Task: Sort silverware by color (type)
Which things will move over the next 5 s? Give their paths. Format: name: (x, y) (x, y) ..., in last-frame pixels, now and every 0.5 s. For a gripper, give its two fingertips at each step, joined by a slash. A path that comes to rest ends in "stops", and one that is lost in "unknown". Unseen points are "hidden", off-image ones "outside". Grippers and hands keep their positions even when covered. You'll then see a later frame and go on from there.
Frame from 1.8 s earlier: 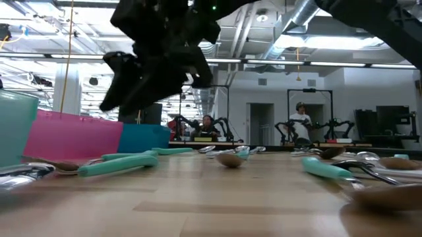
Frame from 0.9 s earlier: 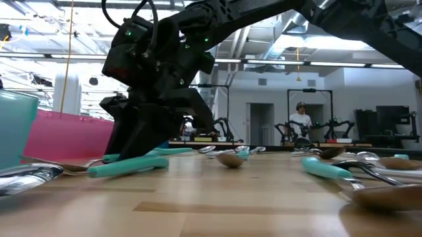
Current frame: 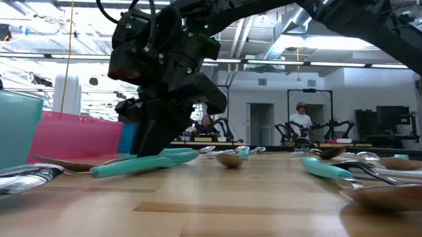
mint-handled spoon: (119, 160) (157, 151) (157, 134) (145, 113) (101, 55) (65, 9) hidden hidden hidden hidden hidden
robot's right gripper: (153, 173)/(148, 173) (174, 155)/(168, 156) (172, 138)/(168, 139) (170, 132)/(167, 133) (110, 67)/(109, 68) outside outside outside outside outside outside

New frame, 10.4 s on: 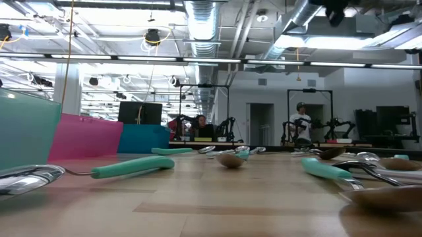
robot's left gripper: outside (128, 27)/(131, 12) (125, 37)/(128, 23) (124, 40)/(127, 26) (124, 40)/(127, 26) (124, 41)/(126, 27) (123, 43)/(125, 29) (122, 45)/(124, 32) stops
robot's right gripper: outside (316, 35)/(312, 45) (396, 82)/(398, 89) outside outside outside outside outside outside outside outside

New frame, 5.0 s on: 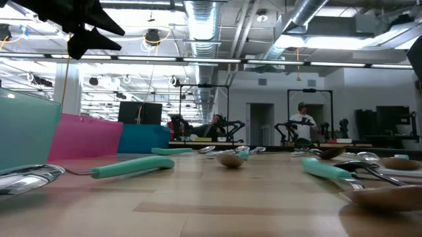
grey-handled spoon: (412, 175) (412, 175) (412, 175) (412, 175) (412, 161) (406, 159) (379, 149) (357, 134) (338, 121) (294, 112) (254, 96)
mint-handled spoon: (361, 184) (361, 184) (361, 184) (361, 184) (359, 184) (353, 184) (342, 183) stops
all-metal spoon: (369, 172) (369, 172) (369, 172) (369, 172) (371, 171) (361, 172) (325, 169) (304, 166) (305, 169) stops
robot's right gripper: outside outside outside outside outside outside (417, 155)/(416, 155) (385, 133)/(384, 133) (358, 124)/(358, 125) (301, 119)/(302, 119) (258, 100)/(259, 100)

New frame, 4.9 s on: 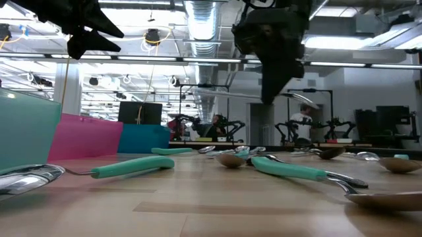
grey-handled spoon: (257, 97) (239, 88) (228, 83) (228, 85) (217, 79) (199, 65) (180, 64) (152, 68) (143, 80) (138, 88) (140, 95)
robot's right gripper: (265, 103)/(266, 104) (234, 87)/(235, 88) (233, 89)/(234, 90) (231, 90)/(232, 91) (217, 84)/(218, 85) (197, 68)/(198, 69) (181, 55)/(182, 56) (144, 69)/(145, 71) (127, 73)/(129, 74) (139, 90)/(141, 91) (139, 105)/(140, 106)

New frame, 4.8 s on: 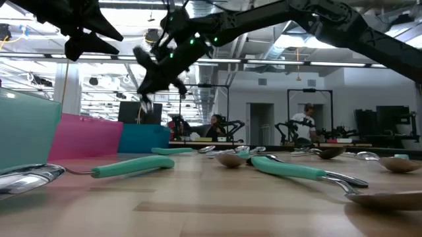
grey-handled spoon: (138, 91) (142, 102) (139, 109) (137, 116) (136, 117) (136, 117) (136, 117) (136, 117) hidden hidden hidden
robot's right gripper: (139, 93)/(140, 94) (142, 104)/(143, 104) (141, 116)/(142, 116) (140, 124)/(142, 124) (141, 125)/(143, 126) (140, 125)/(143, 126) (140, 126)/(142, 127) (140, 127)/(143, 127) (138, 125)/(143, 126) (145, 104)/(150, 106) (183, 80)/(187, 82)

